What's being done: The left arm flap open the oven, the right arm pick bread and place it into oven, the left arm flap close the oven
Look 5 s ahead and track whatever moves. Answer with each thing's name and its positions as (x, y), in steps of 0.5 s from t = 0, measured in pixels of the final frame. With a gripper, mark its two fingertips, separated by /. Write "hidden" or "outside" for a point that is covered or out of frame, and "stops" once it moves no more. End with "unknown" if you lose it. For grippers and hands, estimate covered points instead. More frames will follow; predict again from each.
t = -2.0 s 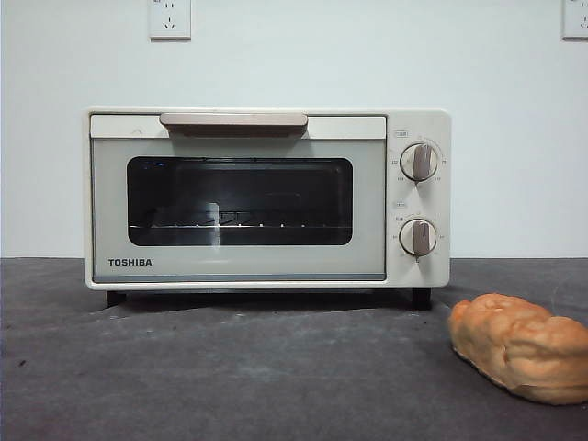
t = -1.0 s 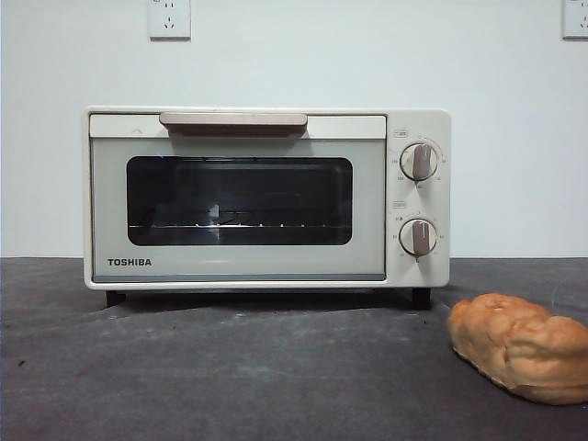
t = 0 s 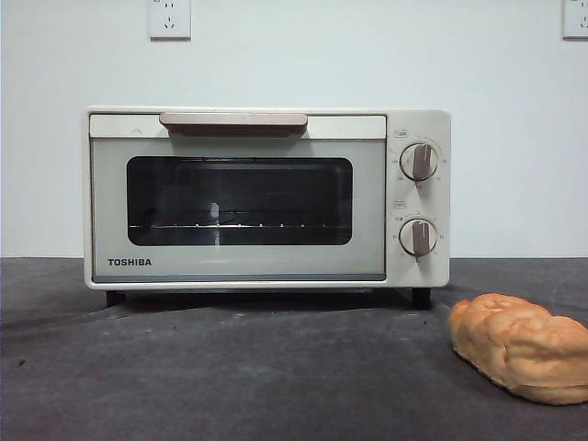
golden bread loaf: (524, 349) (524, 349) (524, 349) (524, 349) (524, 349) (524, 349) (523, 350) (518, 336) (521, 275) (543, 169) (552, 67)
left gripper: outside outside outside outside outside outside outside outside outside (105, 13)/(111, 7) (184, 68)/(189, 62)
right gripper: outside outside outside (577, 25)/(586, 41) (513, 170)/(583, 186) (468, 271)/(554, 283) (462, 327)/(544, 320) (471, 334)/(540, 317) (481, 273)/(547, 260) (508, 169)/(572, 160) (518, 67)/(581, 62)

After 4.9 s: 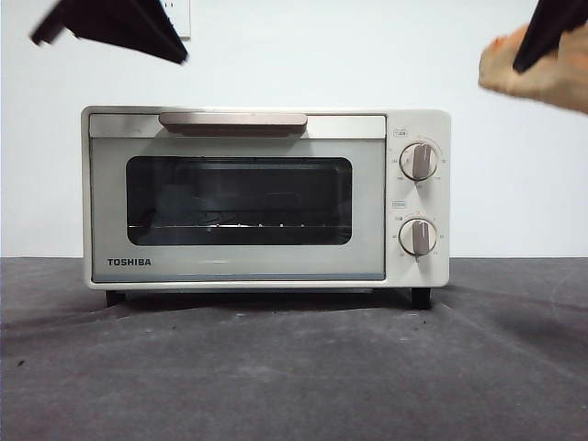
golden bread loaf: (551, 70) (554, 48) (555, 51) (555, 51) (554, 51) (550, 53) (449, 91) (302, 164) (280, 202) (286, 213) (287, 213)
oven door with glass window: (238, 198) (238, 198) (237, 197) (232, 203) (225, 234) (227, 291) (228, 303) stops
left gripper: (180, 62)/(186, 55) (209, 116)/(216, 111) (227, 117)/(233, 112) (237, 138)/(244, 132) (204, 189)/(213, 183) (166, 134)/(176, 129) outside outside outside outside outside
right gripper: (518, 70)/(581, 64) (520, 49)/(582, 45) (522, 51)/(583, 48) (522, 51)/(583, 48) (521, 52)/(583, 48) (517, 52)/(580, 51) (410, 85)/(477, 87) (279, 143)/(332, 161) (261, 186)/(308, 200) (249, 196)/(323, 214) (256, 46)/(338, 82)

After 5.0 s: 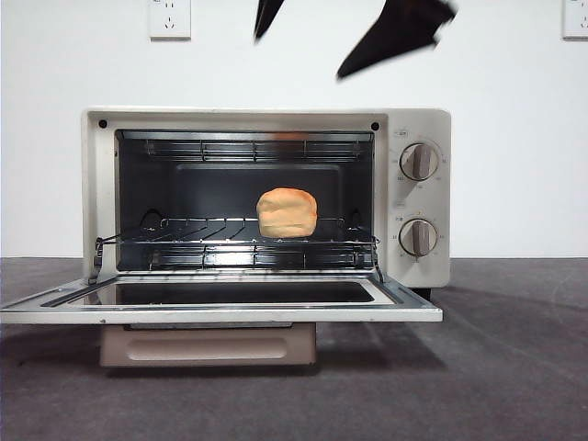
golden bread loaf: (287, 213) (287, 213) (287, 213) (287, 213) (287, 213) (287, 211) (288, 199) (288, 196) (288, 204) stops
oven door with glass window: (228, 303) (228, 303) (228, 303) (228, 303) (228, 303) (227, 295) (225, 250) (234, 197) stops
left gripper: outside outside outside outside (7, 294)/(12, 286) (42, 339)/(49, 331) (63, 295)/(70, 286) (93, 220)/(98, 213) (96, 188)/(100, 181) (76, 107)/(80, 100) (12, 11)/(19, 4)
right gripper: (256, 40)/(339, 76) (383, 11)/(433, 40) (435, 0)/(472, 13) (441, 0)/(479, 10) (450, 0)/(489, 21) (452, 0)/(491, 23) (452, 0)/(491, 24) (453, 0)/(491, 25) (453, 0)/(492, 25) (453, 0)/(491, 23) (450, 0)/(489, 17)

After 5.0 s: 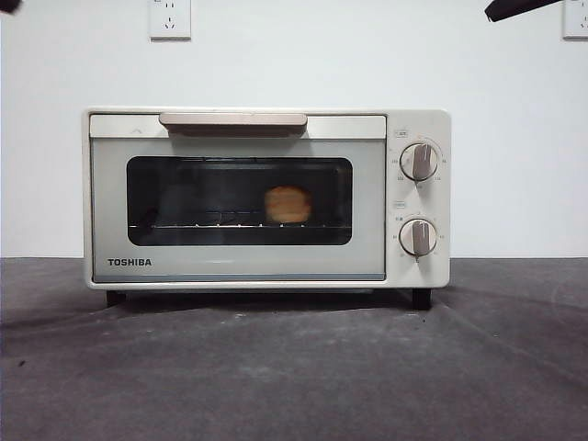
right gripper: (450, 0)/(489, 17) (449, 0)/(487, 13) (445, 0)/(484, 2) (444, 0)/(483, 0) (444, 0)/(482, 0) (444, 0)/(482, 0) (444, 0)/(482, 0) (444, 0)/(482, 0) outside outside outside

